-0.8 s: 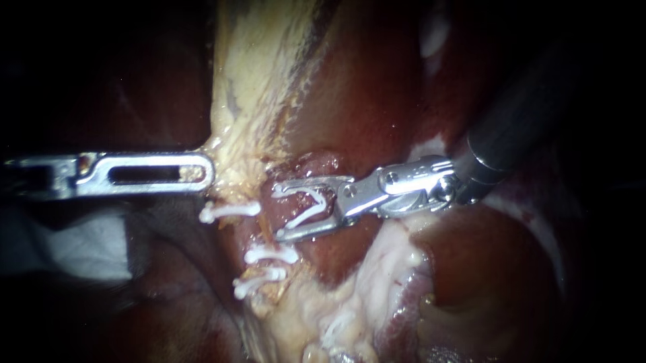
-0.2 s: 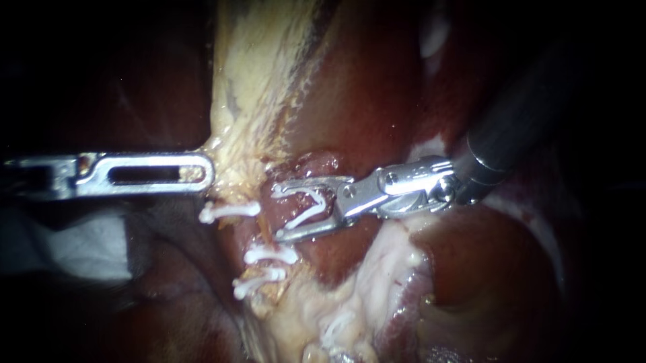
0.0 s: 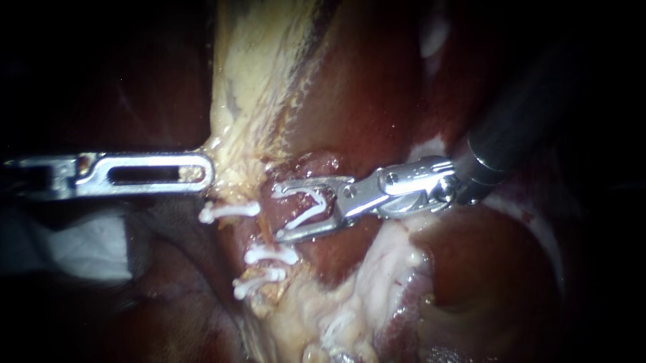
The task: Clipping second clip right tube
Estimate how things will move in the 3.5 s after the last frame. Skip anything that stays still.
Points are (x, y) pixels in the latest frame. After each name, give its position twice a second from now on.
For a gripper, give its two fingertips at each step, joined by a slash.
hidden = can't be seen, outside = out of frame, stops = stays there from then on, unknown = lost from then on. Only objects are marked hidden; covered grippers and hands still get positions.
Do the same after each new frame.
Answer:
white surgical clip: (302, 208) (313, 205) (329, 202) (329, 203) (310, 217) (294, 228) (284, 242) (277, 253)
left gripper: (214, 171)/(211, 176) (209, 168)/(206, 173) stops
right gripper: (274, 188)/(277, 239) (284, 183)/(287, 236) (299, 179)/(303, 236) (300, 180)/(303, 237) (283, 194)/(284, 249) (266, 207)/(266, 260) (257, 219)/(257, 274) (250, 229)/(249, 285)

